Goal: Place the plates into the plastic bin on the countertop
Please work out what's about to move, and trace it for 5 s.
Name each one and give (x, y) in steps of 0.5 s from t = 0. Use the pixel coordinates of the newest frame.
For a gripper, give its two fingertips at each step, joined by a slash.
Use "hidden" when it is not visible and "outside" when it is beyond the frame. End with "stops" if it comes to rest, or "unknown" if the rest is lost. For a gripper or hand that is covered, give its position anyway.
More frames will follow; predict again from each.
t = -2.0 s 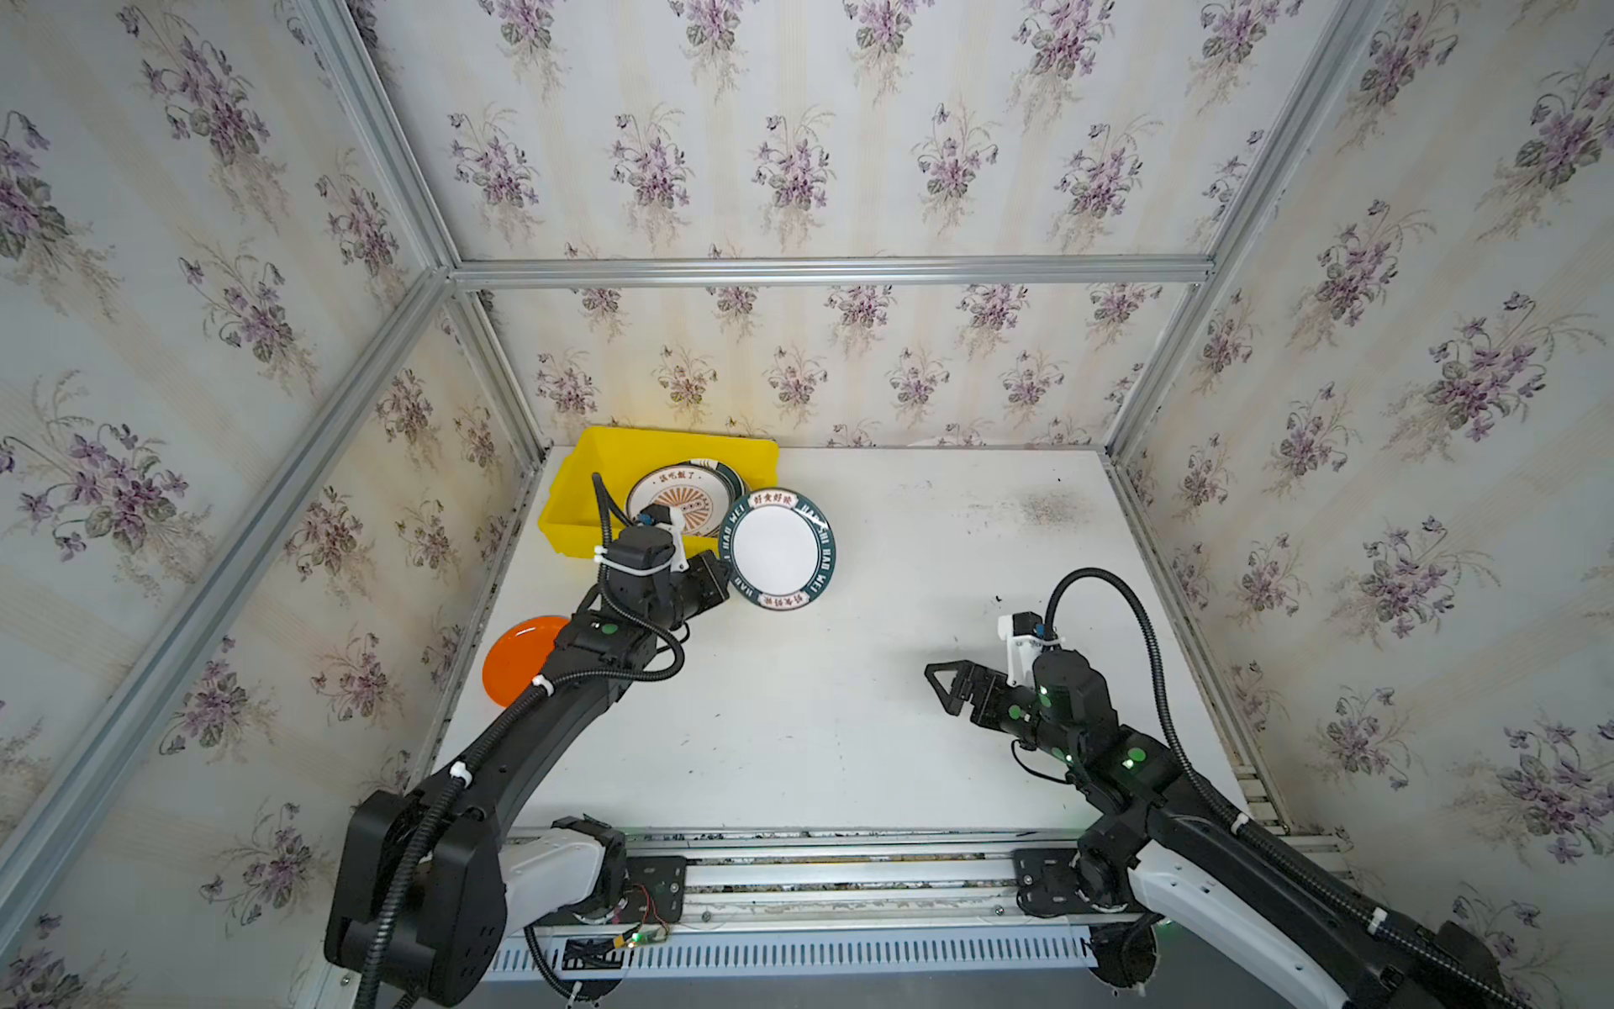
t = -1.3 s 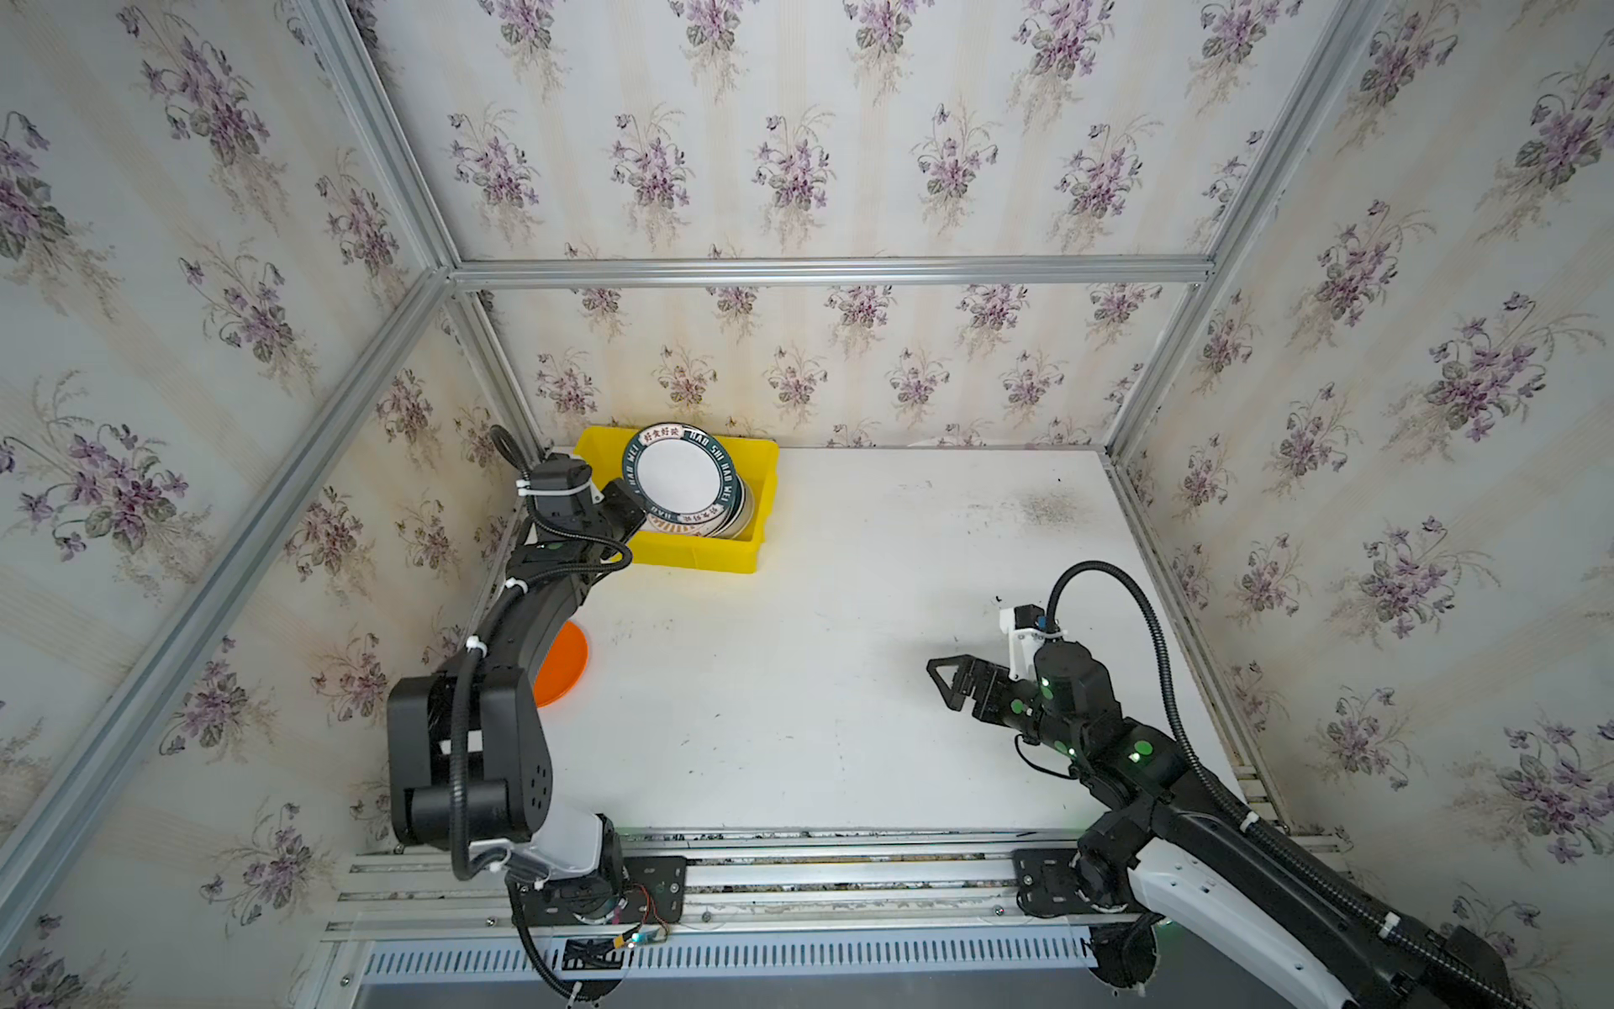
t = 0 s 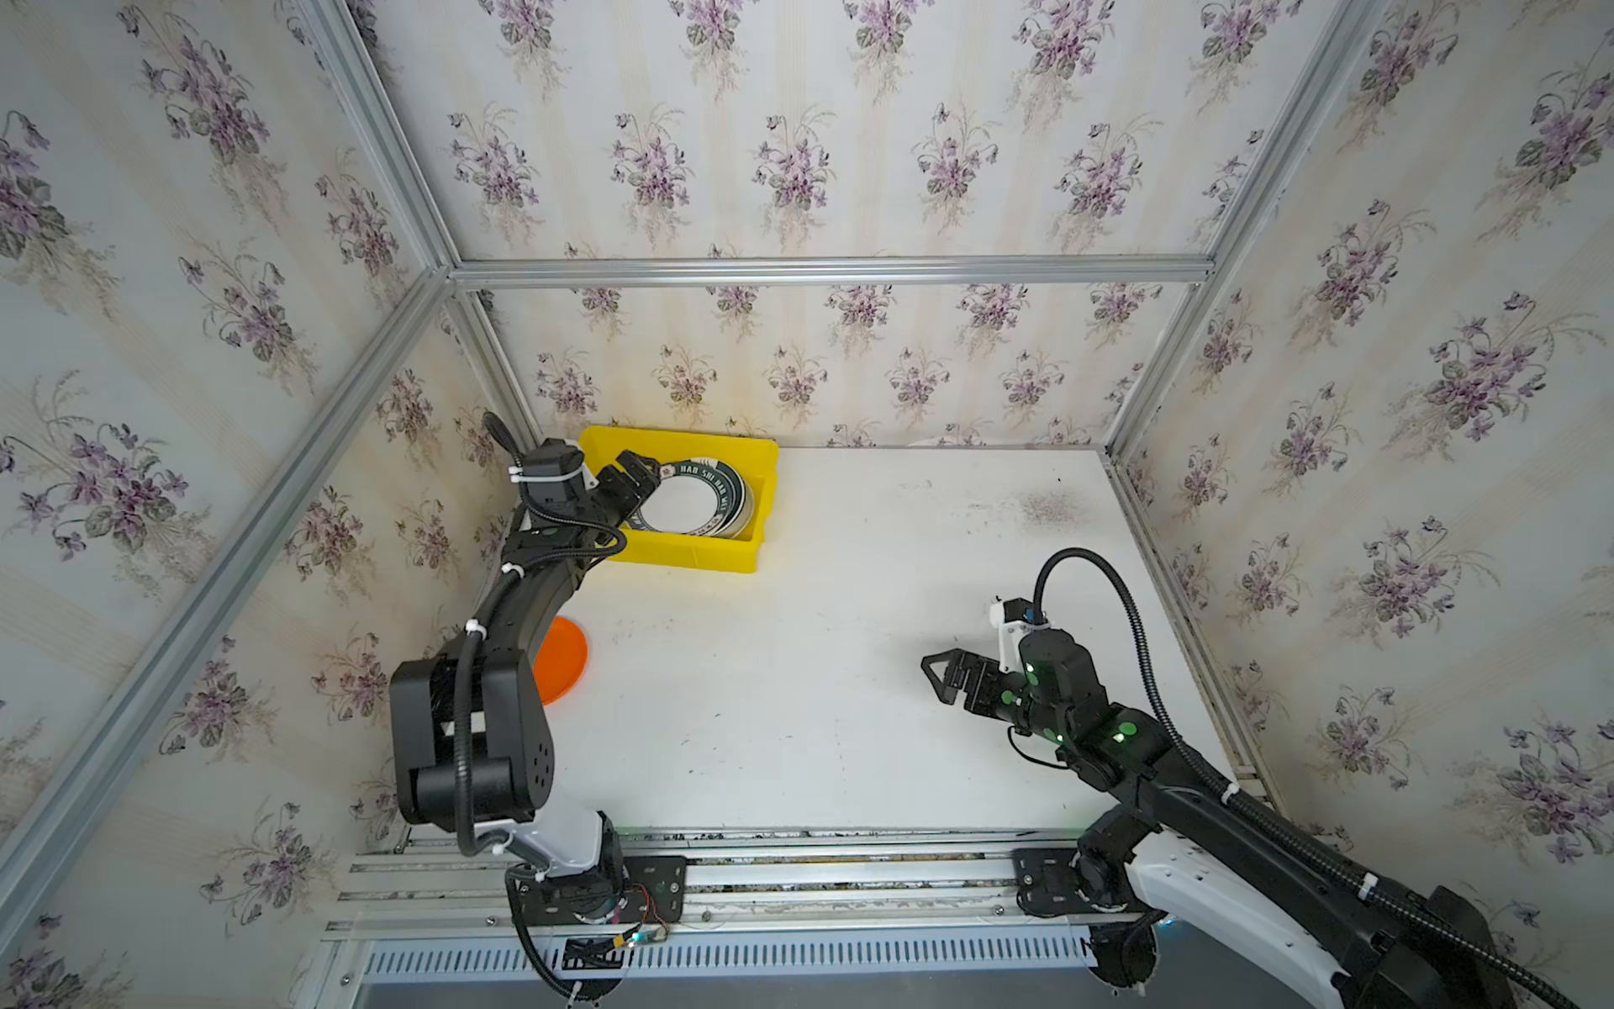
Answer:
orange plate: (535, 661) (535, 661) (535, 661) (537, 660) (561, 660) (637, 648) (700, 628) (706, 628) stops
robot's left gripper: (622, 504)/(657, 463) (595, 565)/(645, 530) (583, 651)/(634, 610) (566, 669)/(614, 623) (599, 656)/(638, 611) (671, 648)/(710, 613) (740, 645)/(780, 618) (674, 658)/(721, 631) (650, 666)/(673, 642) (672, 646)/(677, 639) (677, 647)/(679, 645)
robot's right gripper: (923, 662)/(968, 675) (914, 655)/(956, 668) (917, 636)/(963, 641) (922, 650)/(971, 652) (925, 643)/(975, 649) (925, 643)/(975, 653) (931, 642)/(981, 653) (931, 645)/(980, 658) (927, 643)/(974, 657) (938, 649)/(983, 664) (939, 651)/(985, 667)

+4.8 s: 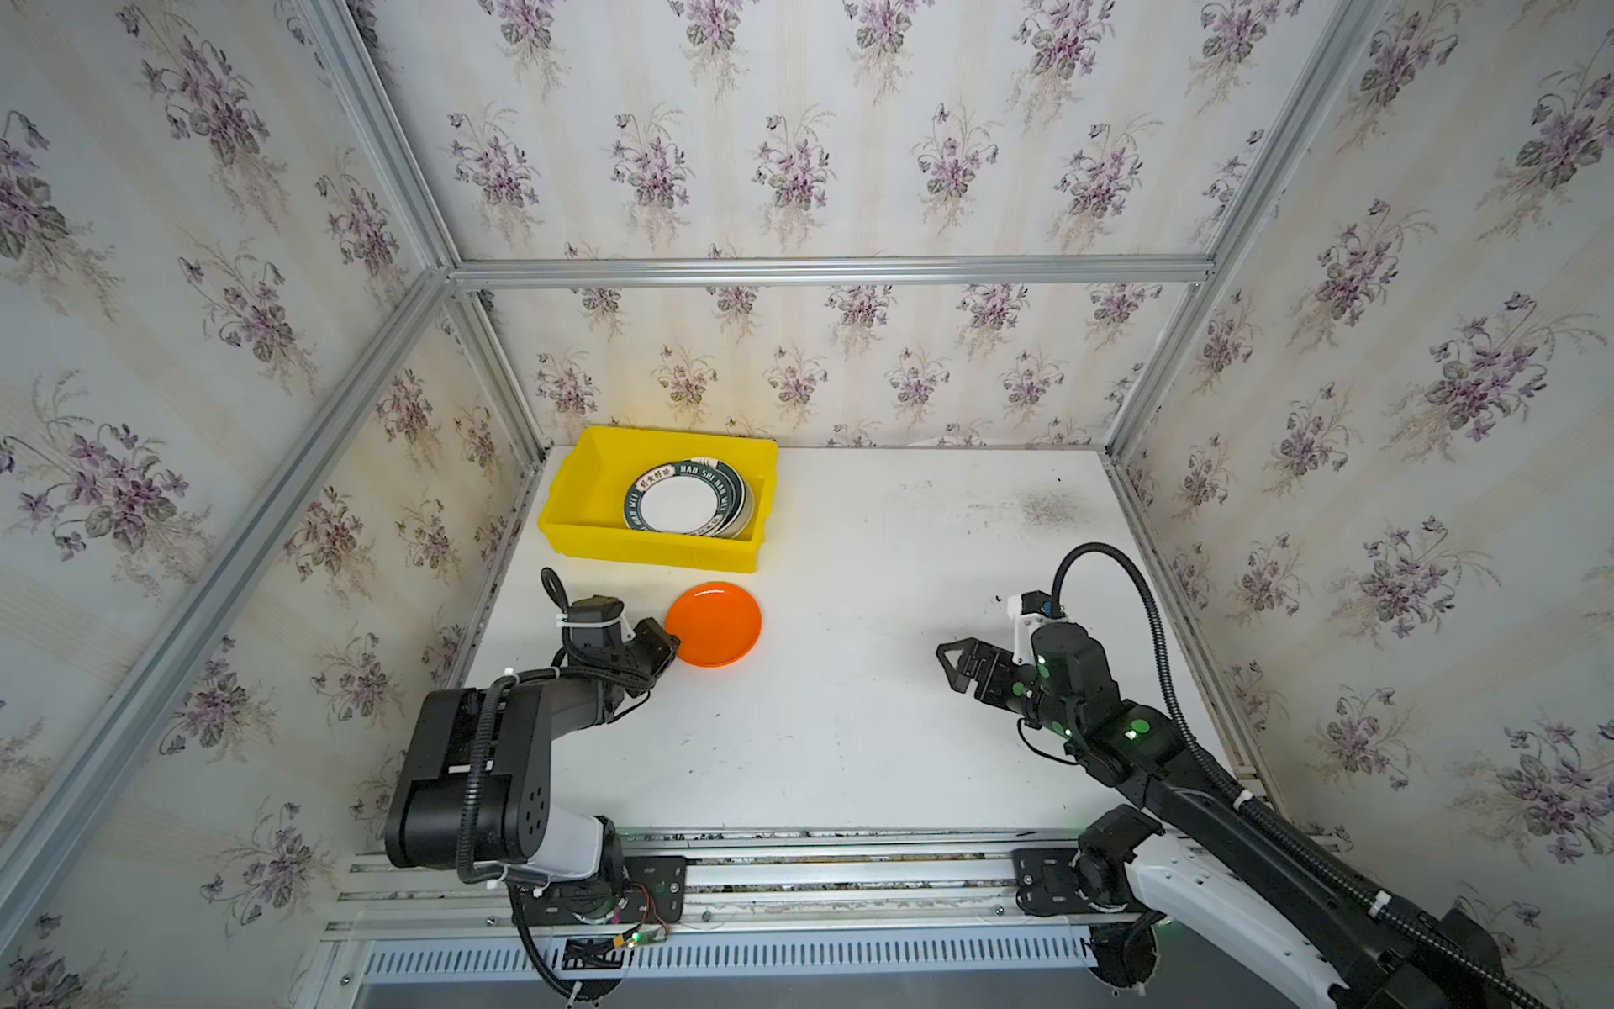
orange plate: (714, 623) (720, 610) (731, 568) (720, 518) (711, 513) (703, 507) stops
robot's left gripper: (676, 644)/(678, 642) (679, 629)/(681, 627) (685, 586)/(687, 584) (667, 523)/(670, 521) (650, 508)/(653, 507) (650, 501)/(653, 499) (642, 508)/(672, 495) (618, 520)/(675, 497) (574, 584)/(637, 560) (567, 594)/(631, 575) (588, 583)/(653, 573)
robot's right gripper: (939, 649)/(985, 665) (940, 658)/(986, 675) (947, 654)/(994, 669) (949, 665)/(996, 682) (959, 674)/(1007, 691) (962, 676)/(1012, 692) (962, 676)/(1014, 691) (972, 667)/(1026, 682) (983, 656)/(1040, 669) (995, 614)/(1059, 626) (1029, 588)/(1099, 601)

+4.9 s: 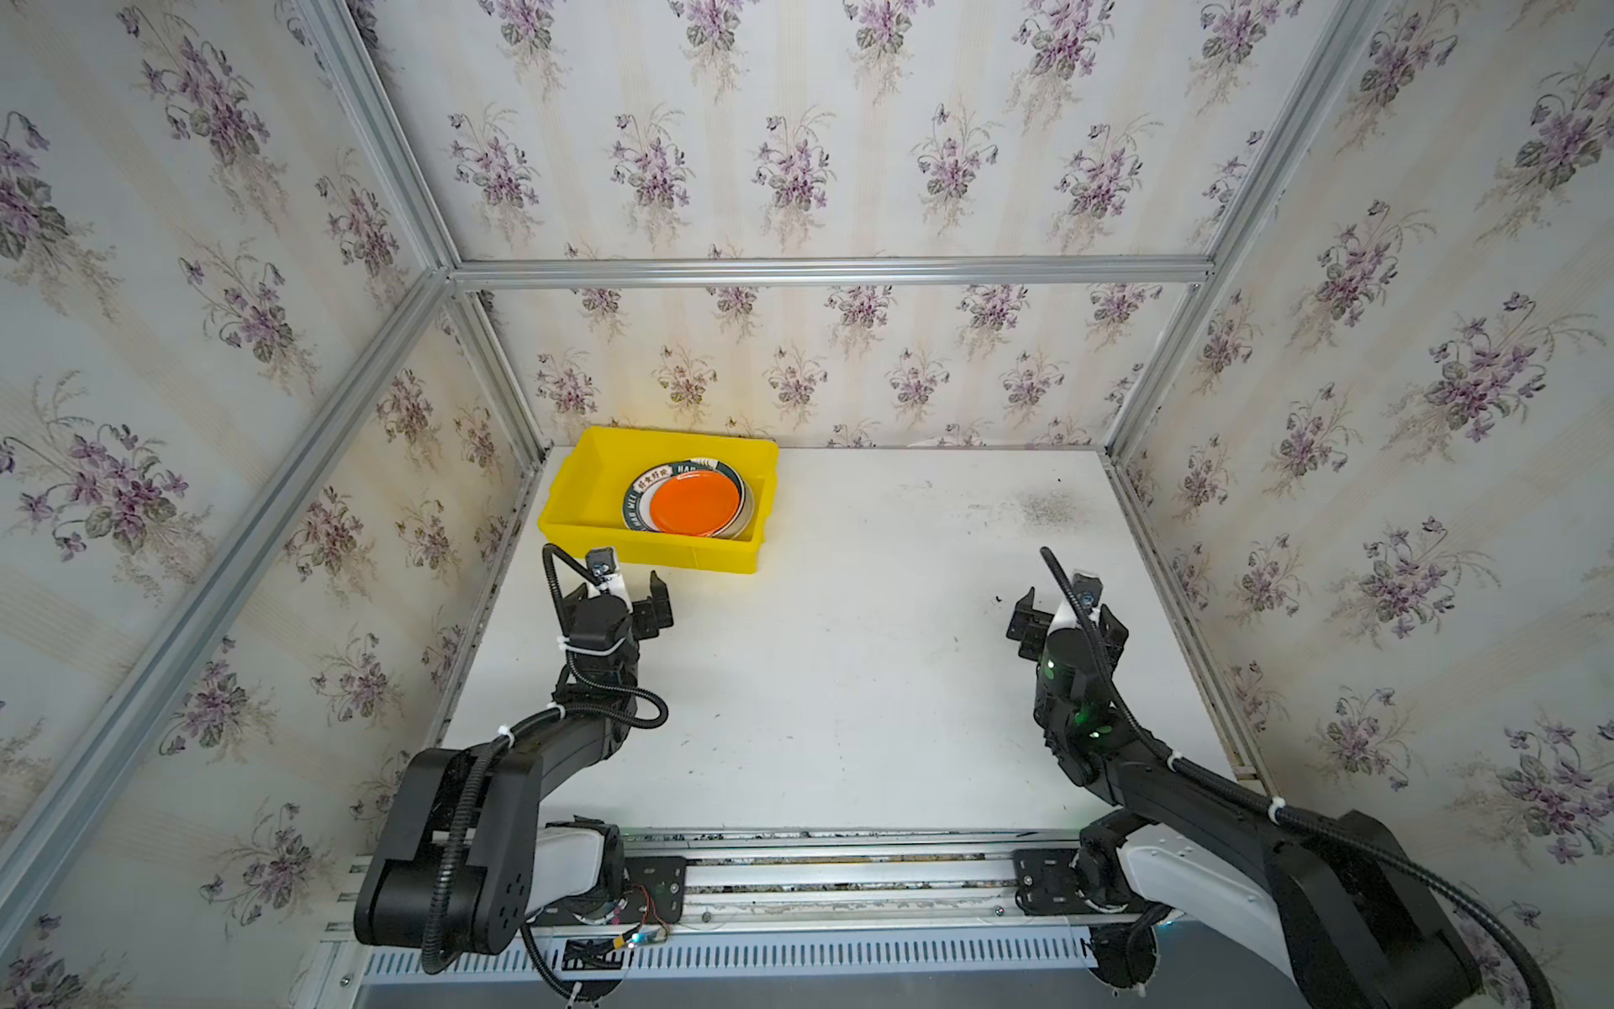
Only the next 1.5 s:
robot's right gripper: (1031, 590)/(1100, 607) (1021, 578)/(1088, 585) (1044, 572)/(1111, 585) (1011, 577)/(1073, 580)

